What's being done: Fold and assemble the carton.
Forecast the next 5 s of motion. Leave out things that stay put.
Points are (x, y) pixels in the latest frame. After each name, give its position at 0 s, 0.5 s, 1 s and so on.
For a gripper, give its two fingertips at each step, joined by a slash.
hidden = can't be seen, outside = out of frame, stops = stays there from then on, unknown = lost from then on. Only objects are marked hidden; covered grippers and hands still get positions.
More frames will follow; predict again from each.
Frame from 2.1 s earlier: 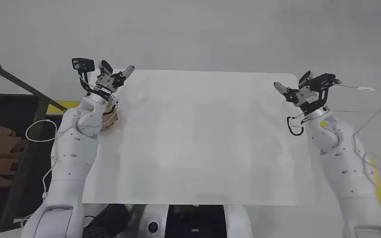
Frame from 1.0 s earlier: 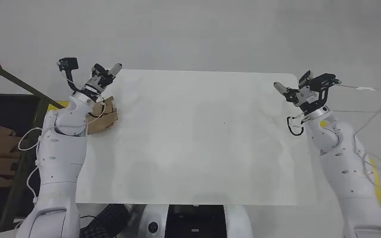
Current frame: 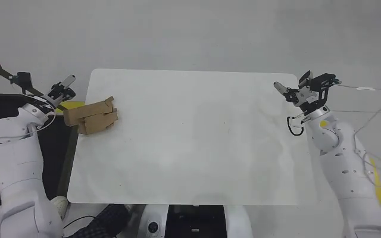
brown cardboard carton: (93, 116) (93, 116) (93, 116) (93, 116) (93, 116) (93, 116) (94, 116) (94, 107) (93, 97) (119, 90) (147, 87)
robot's left gripper: (71, 89)/(73, 76) (64, 93)/(65, 78) (59, 98)/(61, 82) (44, 115)/(52, 96) (58, 122)/(68, 104) (66, 123)/(72, 106) (72, 120)/(74, 110) (73, 107)/(73, 107) (68, 87)/(68, 87) (88, 69)/(88, 69) (127, 65)/(127, 65)

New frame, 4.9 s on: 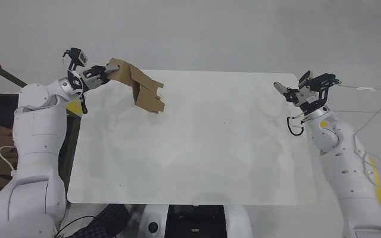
brown cardboard carton: (139, 85) (176, 93) (195, 105) (193, 105) (193, 105) (193, 105) (193, 105) (193, 105) (193, 106) (191, 104) (189, 103)
robot's left gripper: (120, 66)/(120, 66) (159, 70)/(159, 70) (180, 80)/(180, 80) (182, 81)/(182, 81) (182, 81)/(182, 81) (182, 81)/(182, 81) (182, 81)/(182, 81) (184, 84)/(184, 83) (184, 84)/(184, 84) (178, 81)/(178, 81) (176, 78)/(176, 78)
robot's right gripper: (274, 84)/(303, 72) (274, 84)/(303, 72) (274, 84)/(303, 72) (274, 84)/(303, 72) (263, 89)/(289, 75) (243, 101)/(244, 94) (219, 115)/(217, 110) (211, 121)/(211, 118) (212, 117)/(205, 116) (218, 114)/(209, 112) (211, 113)/(209, 113)

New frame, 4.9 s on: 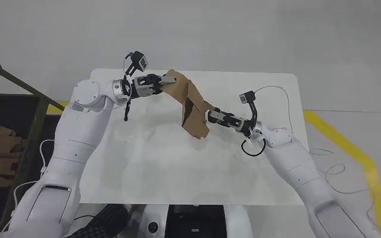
brown cardboard carton: (189, 103) (189, 103) (190, 105) (190, 107) (190, 103) (193, 96) (195, 88) (195, 86) (192, 83) (188, 91) (192, 117)
robot's left gripper: (177, 79)/(177, 79) (177, 79)/(177, 78) (179, 80)/(178, 80) (177, 81)/(177, 81) (172, 85)/(168, 74) (164, 92)/(157, 72) (177, 103)/(180, 88) (184, 96)/(187, 91) (183, 90)/(183, 90) (177, 95)/(177, 95) (179, 118)/(179, 118)
robot's right gripper: (211, 113)/(209, 113) (213, 113)/(208, 114) (213, 110)/(206, 111) (207, 106)/(207, 106) (210, 104)/(210, 104) (219, 94)/(219, 94) (220, 87)/(220, 87) (217, 89)/(217, 89) (221, 86)/(220, 88) (228, 100)/(223, 100) (222, 107)/(215, 108)

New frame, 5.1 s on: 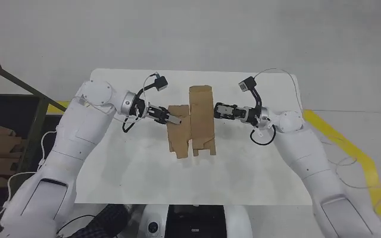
brown cardboard carton: (193, 123) (191, 127) (198, 117) (208, 99) (206, 89) (200, 89) (195, 92) (191, 100) (187, 108) (186, 114) (187, 116)
robot's left gripper: (181, 122)/(181, 122) (181, 126)/(181, 126) (180, 122)/(181, 122) (169, 99)/(169, 95) (172, 97)/(173, 92) (182, 98)/(185, 95) (182, 93)/(182, 92) (177, 90)/(177, 90) (171, 100)/(171, 100) (171, 110)/(171, 110) (173, 112)/(173, 112)
robot's right gripper: (219, 109)/(212, 109) (203, 118)/(200, 117) (201, 112)/(201, 112) (220, 87)/(220, 87) (218, 83)/(218, 83) (209, 86)/(209, 86) (206, 87)/(205, 87) (213, 86)/(209, 90) (228, 97)/(217, 102) (217, 116)/(209, 121) (210, 119)/(207, 121)

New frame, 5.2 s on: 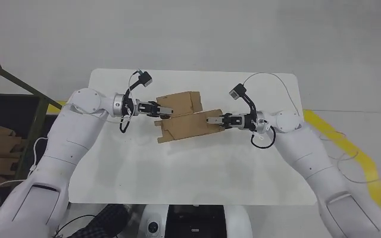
brown cardboard carton: (188, 117) (190, 115) (191, 113) (193, 111) stops
robot's left gripper: (173, 112)/(173, 112) (174, 112)/(174, 112) (176, 112)/(176, 112) (170, 108)/(168, 104) (171, 107)/(166, 101) (171, 107)/(167, 103) (172, 105)/(169, 101) (172, 105)/(172, 101) (174, 104)/(175, 100) (175, 102)/(178, 102) (176, 102)/(177, 102)

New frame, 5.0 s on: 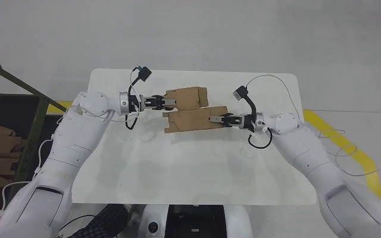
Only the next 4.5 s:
brown cardboard carton: (192, 110) (191, 108) (187, 113) (188, 116) (188, 118) (190, 121) (193, 121) (196, 121) (198, 122) (199, 123)
robot's left gripper: (176, 102)/(177, 102) (176, 101)/(176, 101) (179, 109)/(179, 109) (180, 112)/(180, 112) (181, 114)/(181, 114) (183, 117)/(183, 117) (183, 117)/(183, 117) (184, 118)/(184, 117) (177, 114)/(174, 109) (181, 115)/(174, 111)
robot's right gripper: (209, 119)/(209, 119) (218, 114)/(217, 115) (218, 106)/(214, 105) (209, 113)/(206, 112) (204, 115)/(201, 114) (199, 116)/(197, 116) stops

